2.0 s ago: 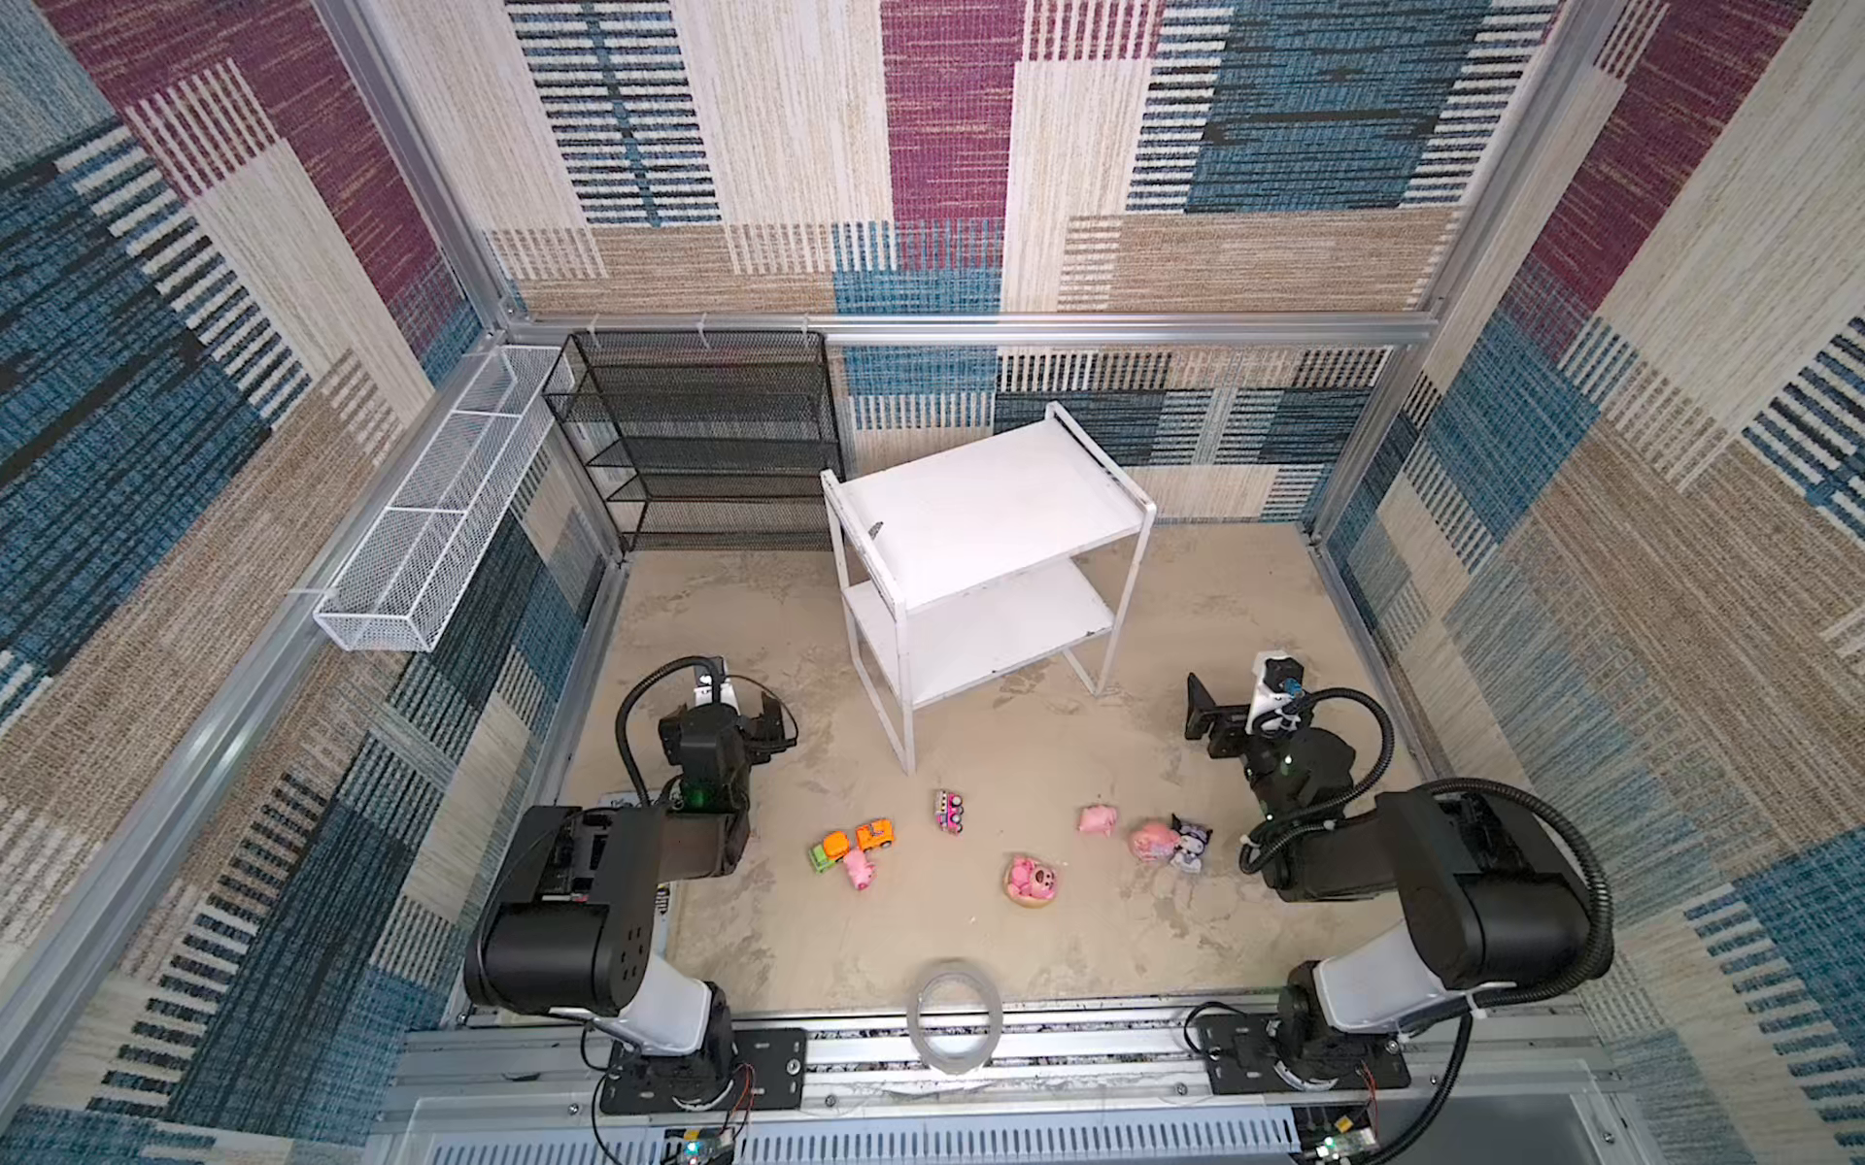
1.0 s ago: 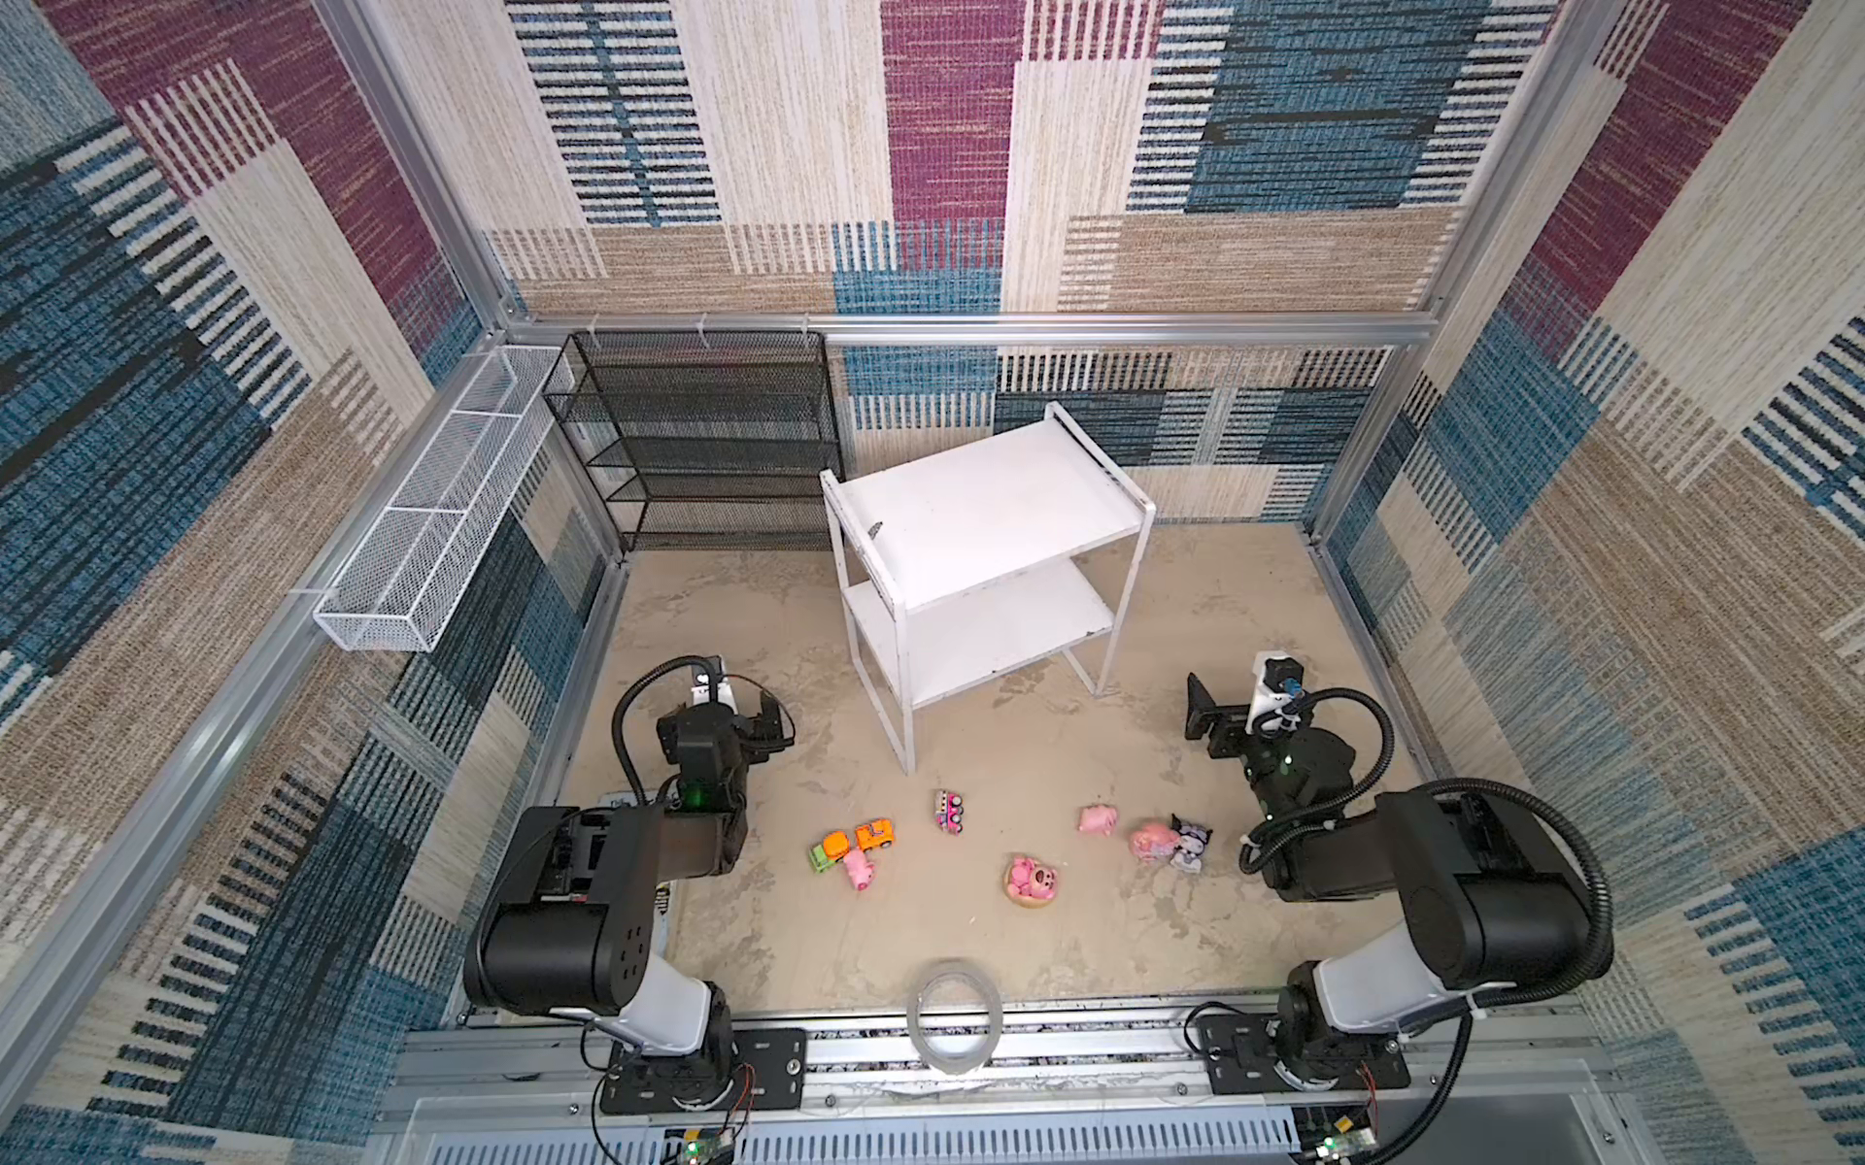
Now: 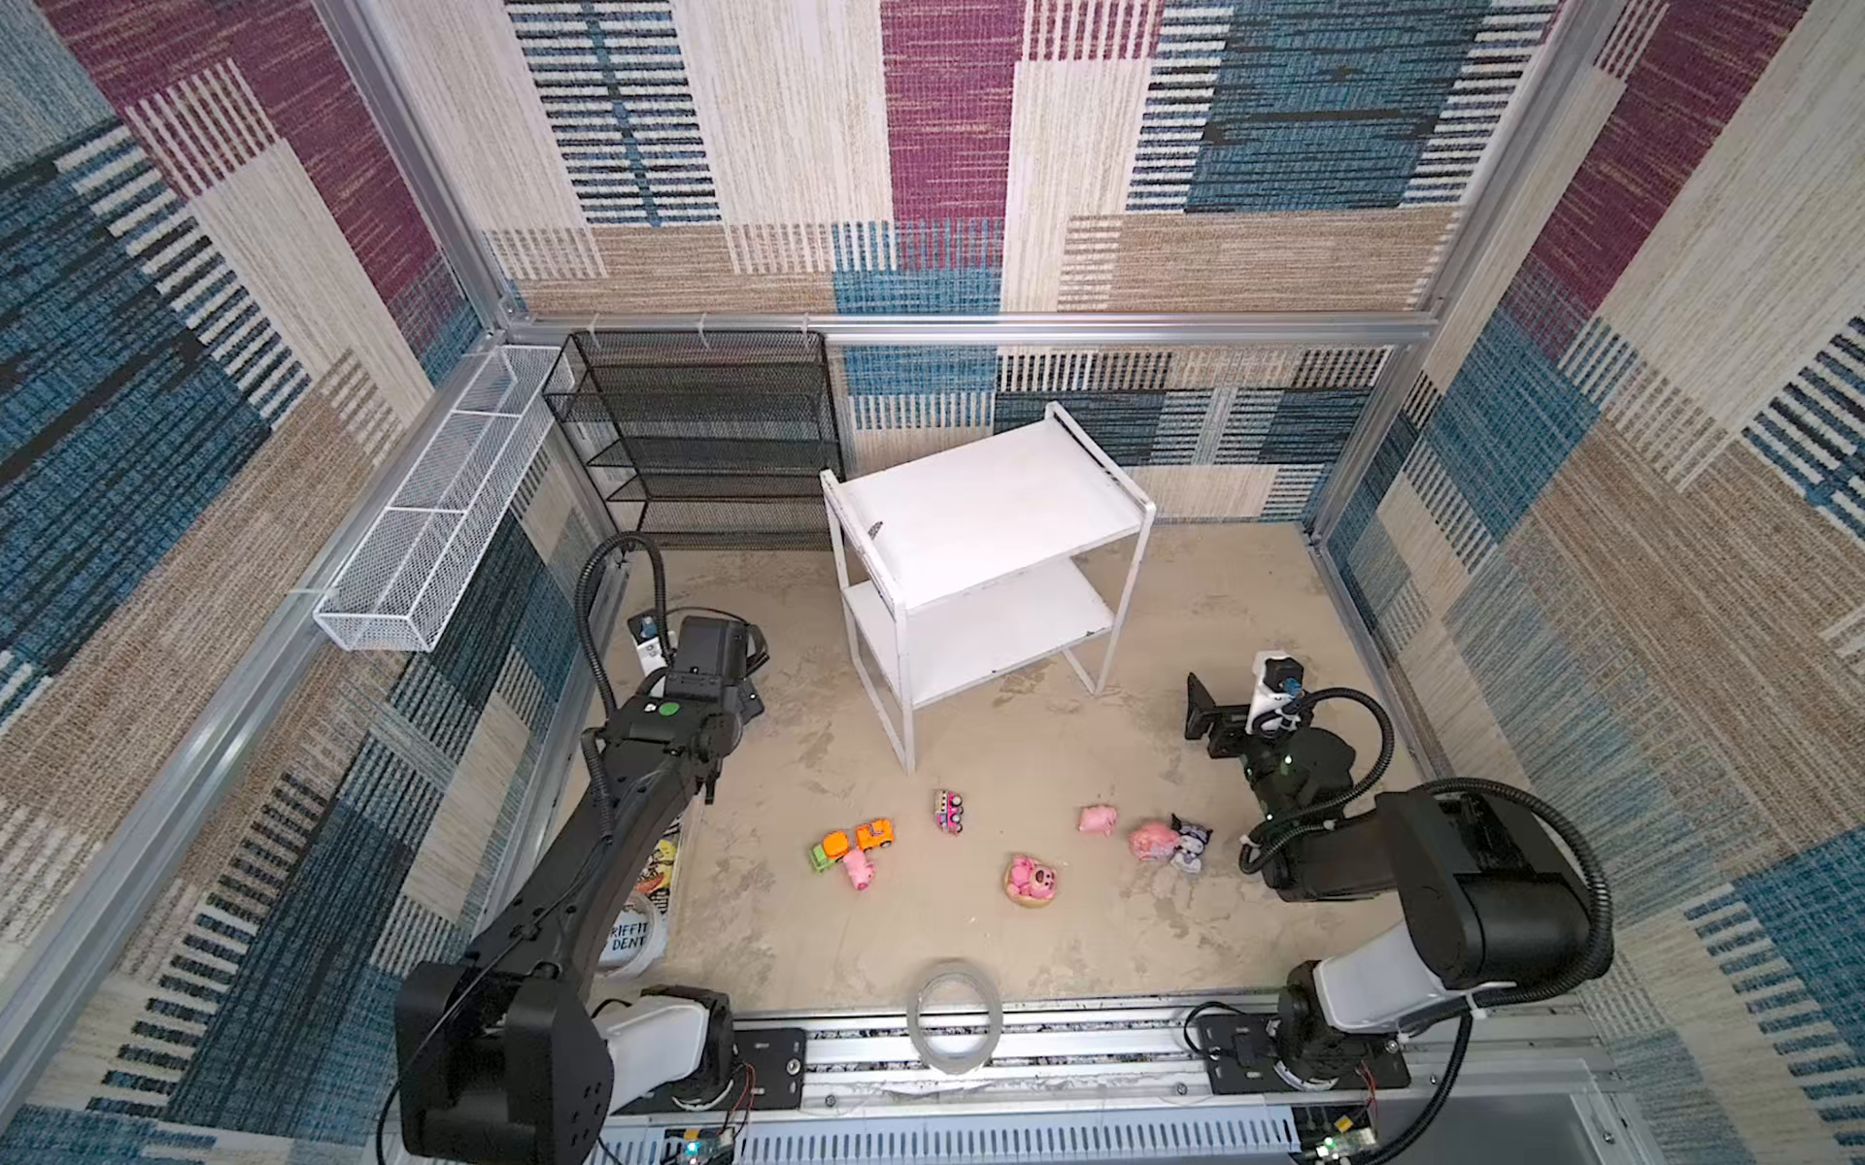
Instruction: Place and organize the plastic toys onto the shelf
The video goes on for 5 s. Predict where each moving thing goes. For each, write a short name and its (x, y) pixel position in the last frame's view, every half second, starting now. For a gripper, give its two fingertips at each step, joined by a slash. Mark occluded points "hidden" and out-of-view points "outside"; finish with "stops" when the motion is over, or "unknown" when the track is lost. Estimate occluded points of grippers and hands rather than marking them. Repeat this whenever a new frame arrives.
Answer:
robot's left gripper: (641, 727)/(718, 688) (721, 840)/(799, 803) (764, 845)/(844, 820) (781, 773)/(861, 766) (787, 770)/(865, 763) (799, 768)/(875, 762) (893, 785)/(956, 800) (952, 813)/(1011, 859) (948, 804)/(1009, 852) (945, 801)/(1006, 851) (888, 812)/(960, 848)
robot's right gripper: (1194, 677)/(1266, 673) (1182, 639)/(1253, 639) (1128, 689)/(1198, 691) (1091, 782)/(1165, 787) (1106, 823)/(1184, 836) (1118, 843)/(1179, 854) (1118, 840)/(1170, 849) (1114, 835)/(1163, 843) (1122, 838)/(1165, 845) (1130, 826)/(1170, 832) (1126, 791)/(1170, 797)

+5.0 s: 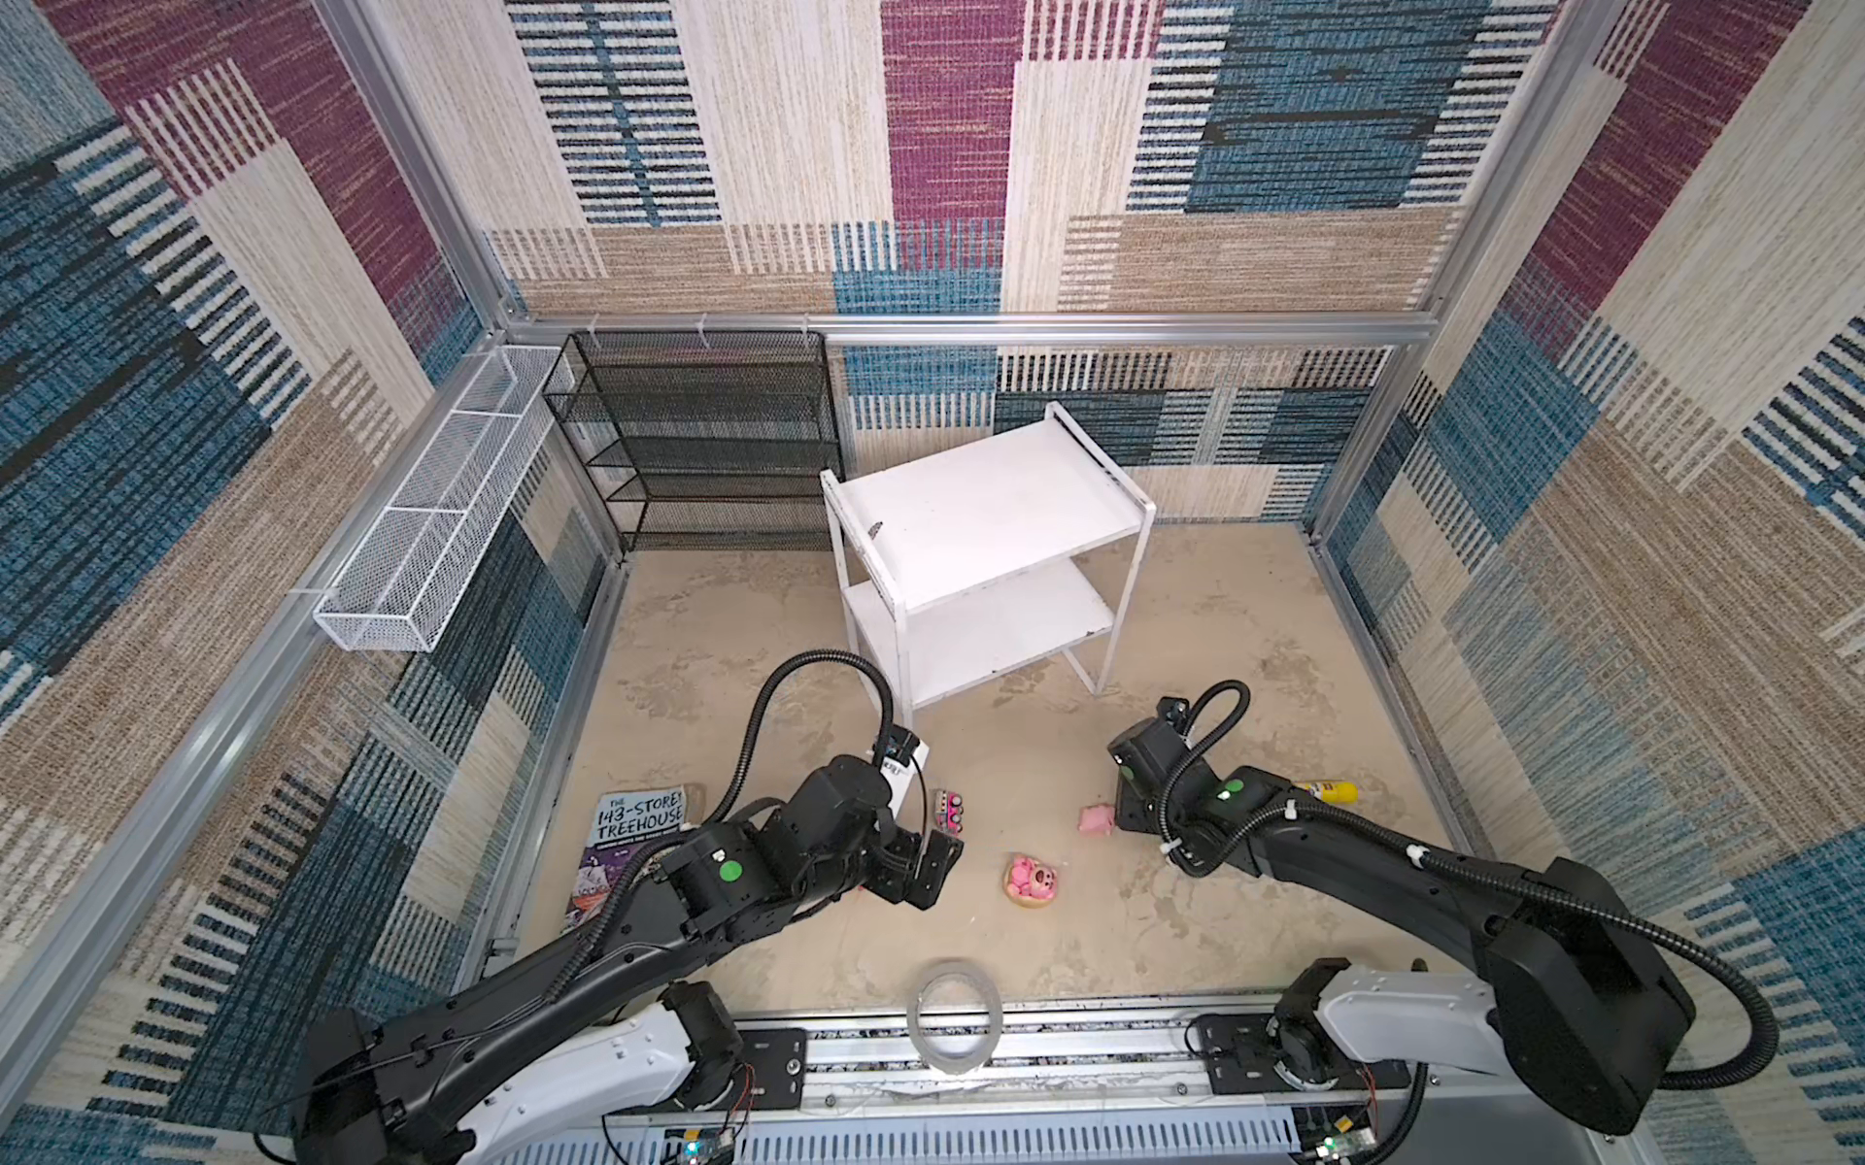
robot's left gripper: (888, 812)/(960, 848) (834, 836)/(913, 859) (889, 837)/(955, 854) (911, 827)/(972, 843) (931, 822)/(976, 833) (945, 822)/(969, 828) (930, 831)/(977, 847) (951, 818)/(983, 827) (949, 825)/(969, 831) (944, 815)/(987, 827) (957, 805)/(978, 811)
robot's right gripper: (1126, 791)/(1170, 797) (1111, 770)/(1183, 777) (1098, 772)/(1171, 766) (1094, 771)/(1165, 763) (1091, 770)/(1162, 761) (1069, 782)/(1134, 768) (1036, 794)/(1094, 783) stops

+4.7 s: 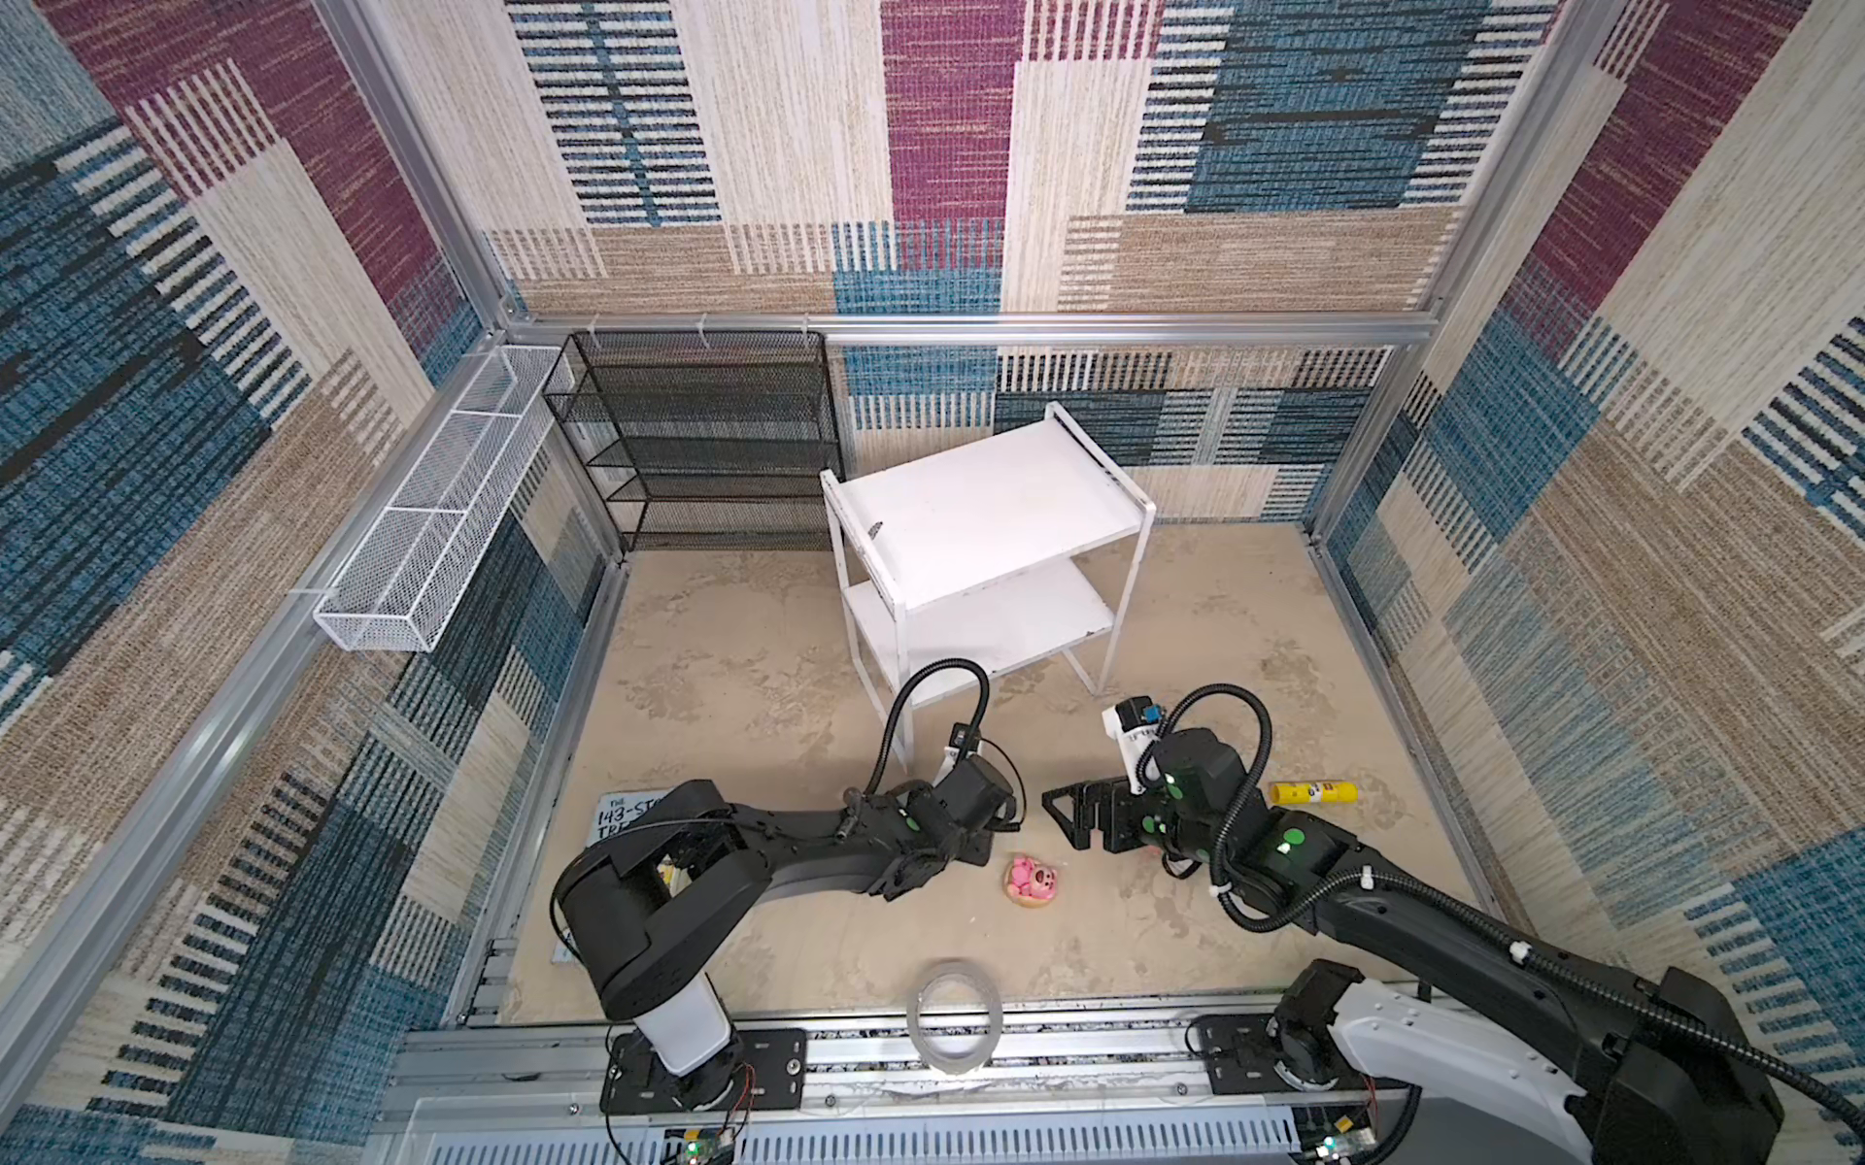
robot's left gripper: (946, 808)/(986, 818) (959, 812)/(974, 817) (976, 857)/(991, 870) (972, 842)/(987, 856) (970, 839)/(986, 853) (971, 836)/(987, 850) (964, 826)/(1006, 868) (962, 840)/(1000, 882) (980, 836)/(1008, 873) (985, 840)/(1007, 869) (992, 847)/(1002, 859)
robot's right gripper: (1044, 801)/(1103, 789) (1040, 803)/(1098, 791) (1002, 820)/(1049, 815) (980, 841)/(1008, 837) (971, 843)/(990, 840) (976, 840)/(987, 839) (986, 808)/(993, 804) (1007, 818)/(1008, 810) (1011, 839)/(1008, 828) (1006, 854)/(1000, 841) (1002, 852)/(995, 833)

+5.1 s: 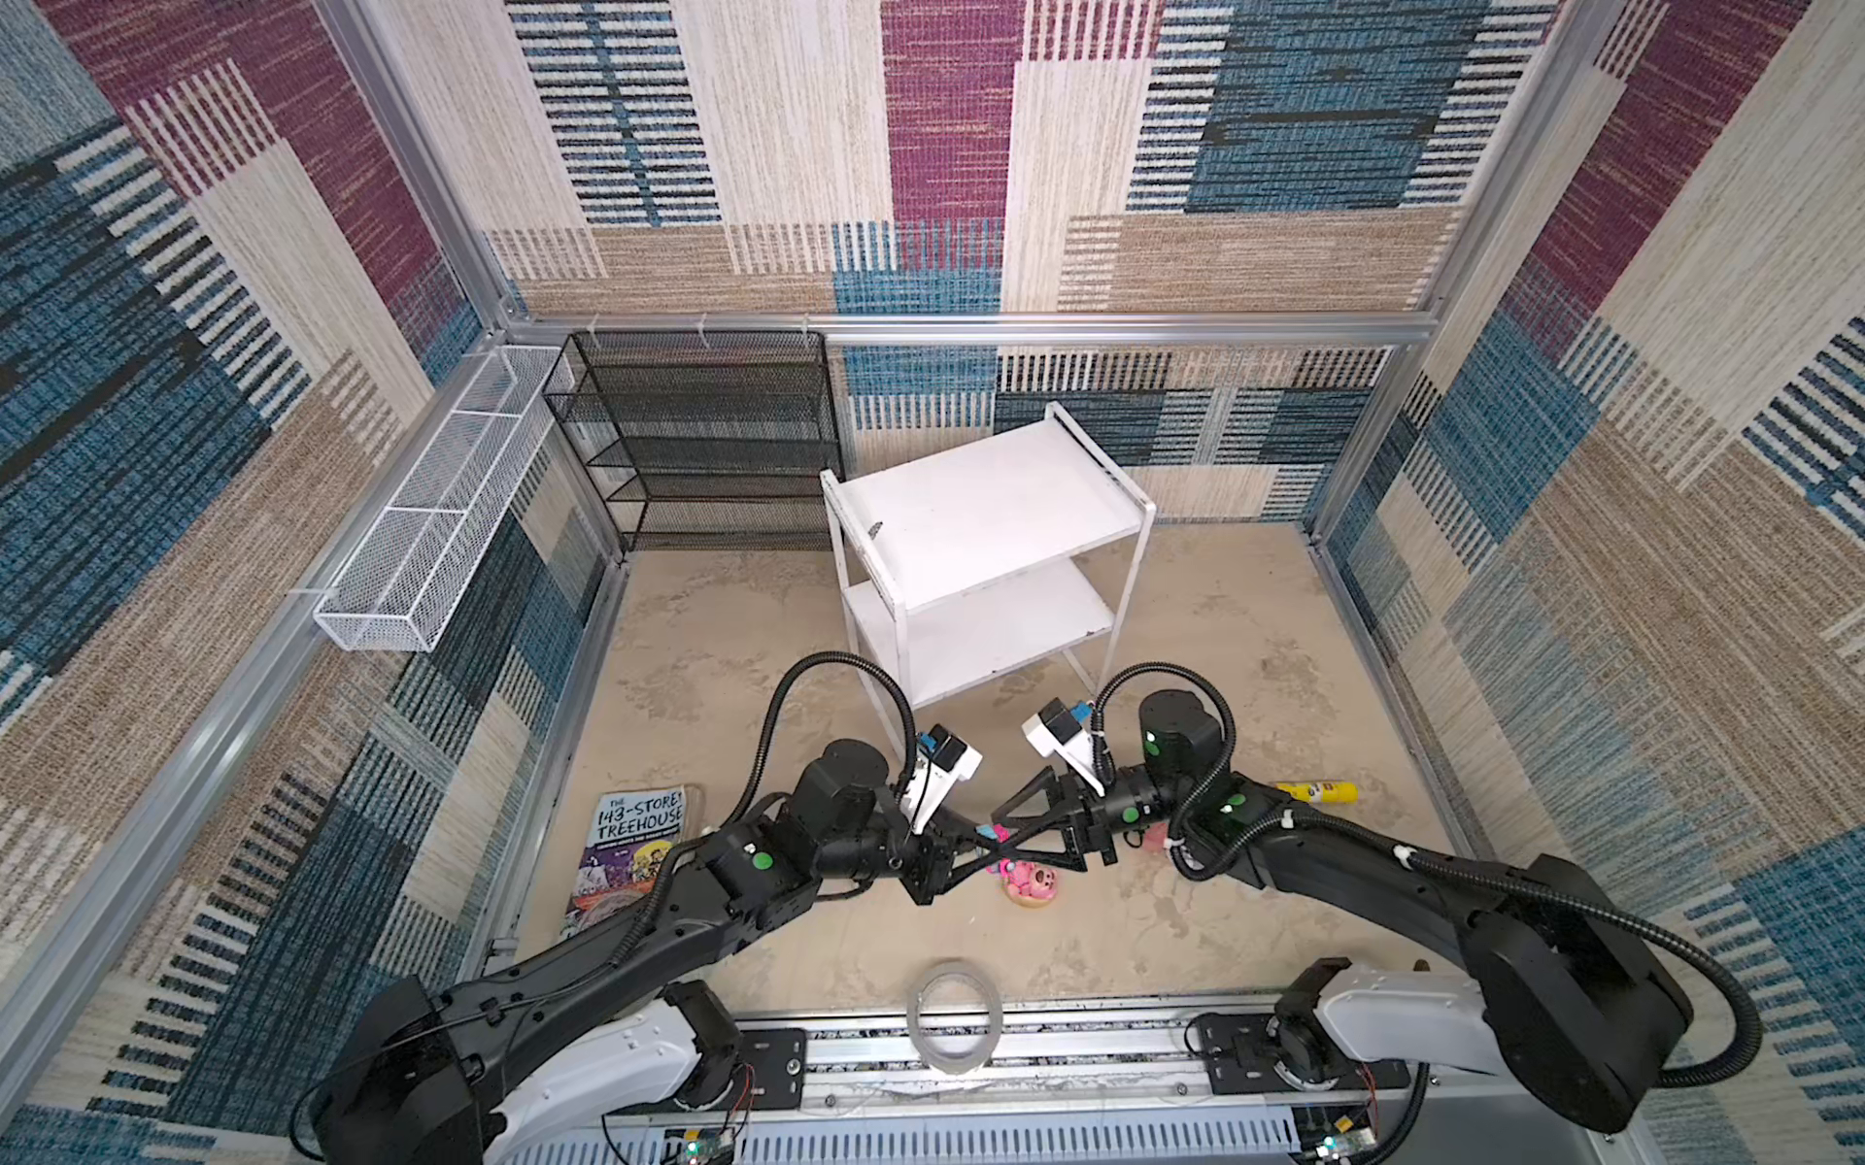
pink and blue toy car: (997, 842) (970, 815) (931, 813) (899, 822) (890, 825) (886, 826) (882, 827) (876, 827) (885, 820) (962, 770) (1026, 672)
robot's left gripper: (989, 837)/(1000, 849) (970, 773)/(988, 776) (927, 818)/(945, 811) (885, 824)/(899, 809) (876, 824)/(889, 808) (871, 830)/(884, 814) (870, 827)/(884, 811) (870, 825)/(884, 809) (849, 814)/(893, 771) (835, 761)/(904, 738) (911, 770)/(981, 797)
robot's right gripper: (1002, 851)/(994, 823) (1007, 874)/(1029, 806) (992, 845)/(1038, 785) (934, 869)/(974, 803) (888, 874)/(920, 813) (878, 849)/(902, 809) (877, 840)/(894, 813) (880, 833)/(894, 810) (885, 837)/(899, 814) (955, 797)/(972, 778) (1027, 676)/(1046, 666)

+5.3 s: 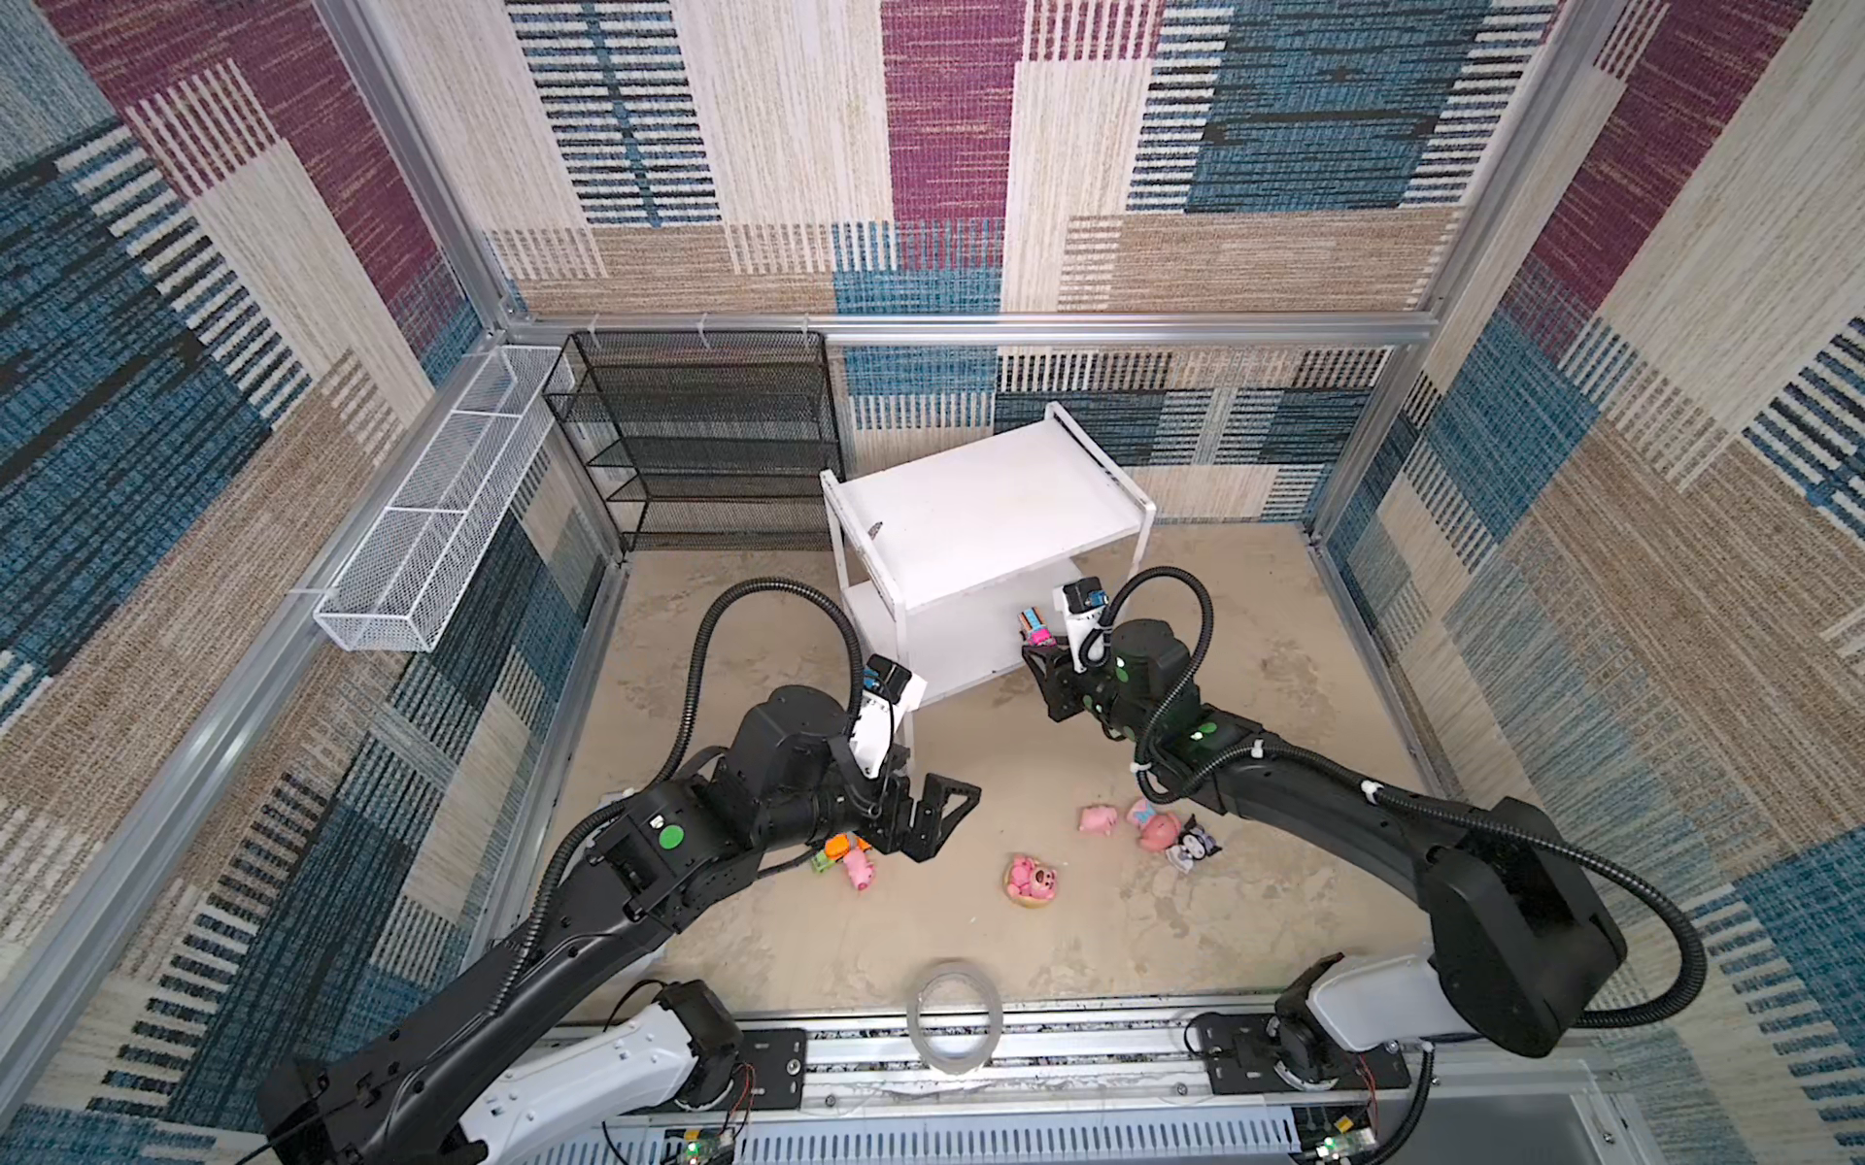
pink and blue toy car: (1032, 626) (1040, 667) (1028, 764) (1012, 823) (1002, 854) (1001, 855) (1000, 856) (998, 855) (995, 851) (1005, 817) (1035, 739)
robot's left gripper: (909, 756)/(977, 795) (925, 756)/(990, 801) (960, 759)/(1000, 835) (975, 810)/(982, 902) (991, 829)/(992, 903) (989, 839)/(991, 887) (989, 848)/(990, 871) (988, 850)/(988, 873) (985, 848)/(987, 872) (984, 838)/(987, 881) (956, 798)/(974, 901)
robot's right gripper: (1024, 650)/(1043, 642) (1035, 675)/(1052, 665) (1030, 796)/(1035, 777) (1014, 874)/(1011, 852) (1006, 890)/(999, 865) (1006, 892)/(1000, 867) (1009, 898)/(1000, 863) (1011, 900)/(999, 850) (1002, 879)/(995, 840) (1000, 871)/(996, 844) (1004, 795)/(1014, 774)

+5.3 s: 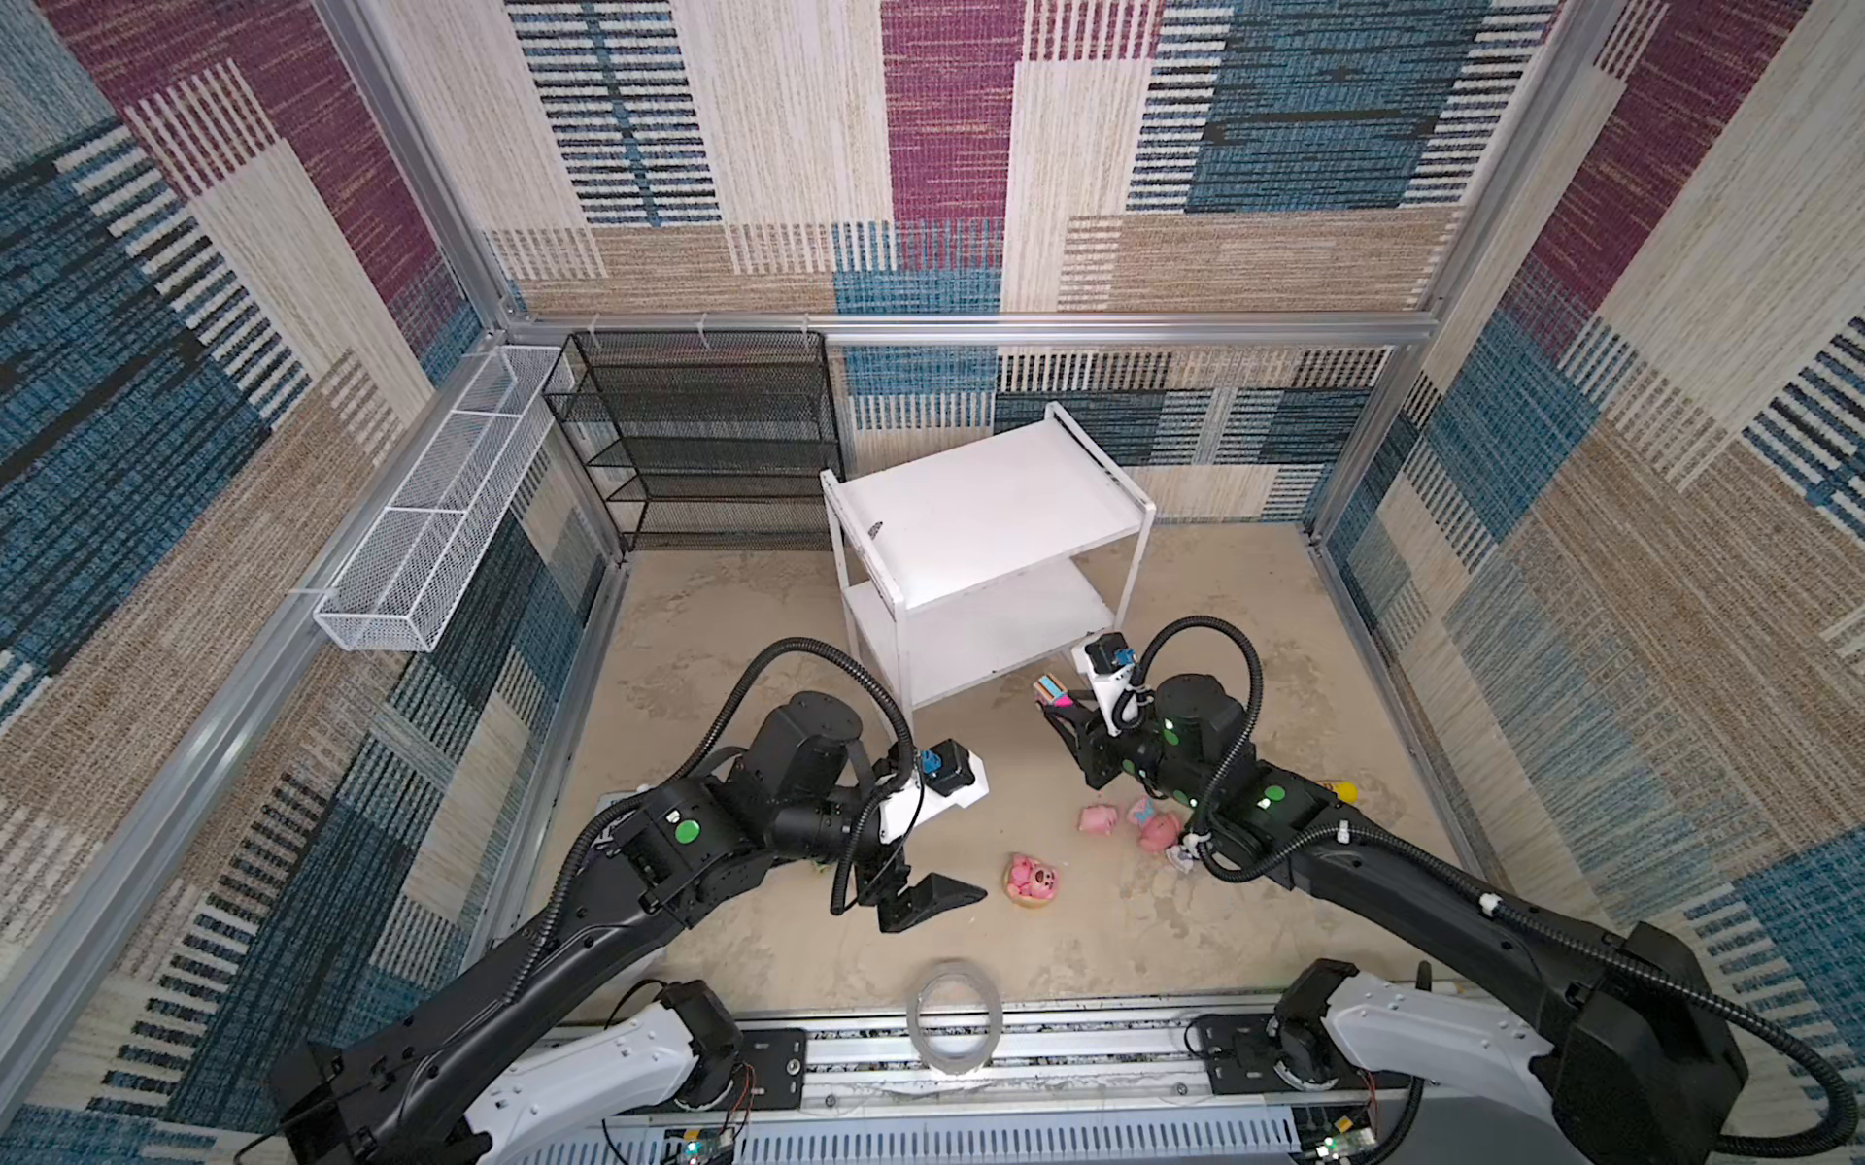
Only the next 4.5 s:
pink and blue toy car: (1052, 693) (1050, 645) (1045, 620) (1043, 613) stops
robot's left gripper: (961, 797)/(981, 895) (937, 751)/(977, 842) (911, 713)/(965, 795) stops
robot's right gripper: (1044, 713)/(1062, 700) (1046, 655)/(1066, 646) (1038, 633)/(1057, 626) (1039, 631)/(1058, 625) (1039, 623)/(1058, 618) (1035, 613)/(1054, 608) (1033, 606)/(1054, 601) (1030, 610)/(1061, 602) (1034, 621)/(1069, 612) (1045, 650)/(1087, 636)

